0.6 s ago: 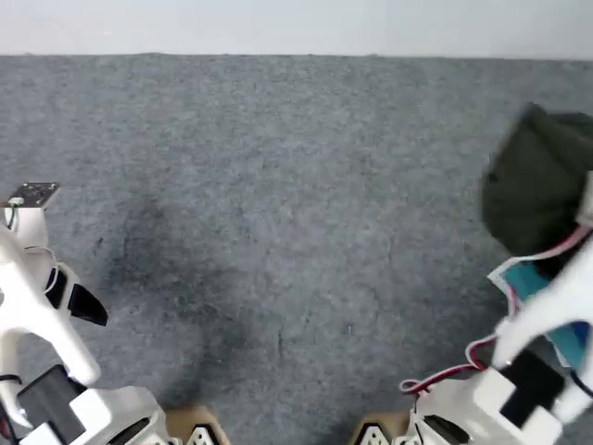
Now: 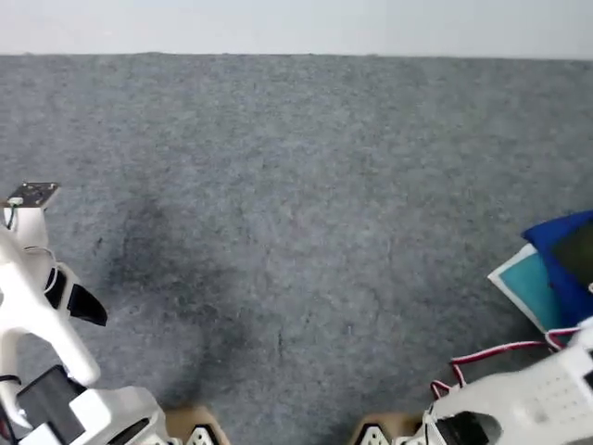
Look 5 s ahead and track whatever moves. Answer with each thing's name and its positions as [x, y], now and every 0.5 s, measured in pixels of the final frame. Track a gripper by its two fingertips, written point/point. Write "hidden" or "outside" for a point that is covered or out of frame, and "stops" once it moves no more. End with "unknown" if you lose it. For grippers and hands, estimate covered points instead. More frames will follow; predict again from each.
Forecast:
left gripper: [106, 323]/[100, 324] [106, 322]/[100, 324] [106, 321]/[101, 323] [113, 311]/[103, 314] [139, 266]/[111, 274] [122, 312]/[96, 315] [121, 341]/[106, 341] [124, 339]/[114, 339] [127, 338]/[118, 338] stops
right gripper: outside outside outside outside [387, 192]/[410, 186] [358, 284]/[374, 281] [365, 314]/[375, 311] [370, 334]/[378, 331] [380, 336]/[389, 333] [385, 336]/[393, 333] [386, 336]/[395, 334]

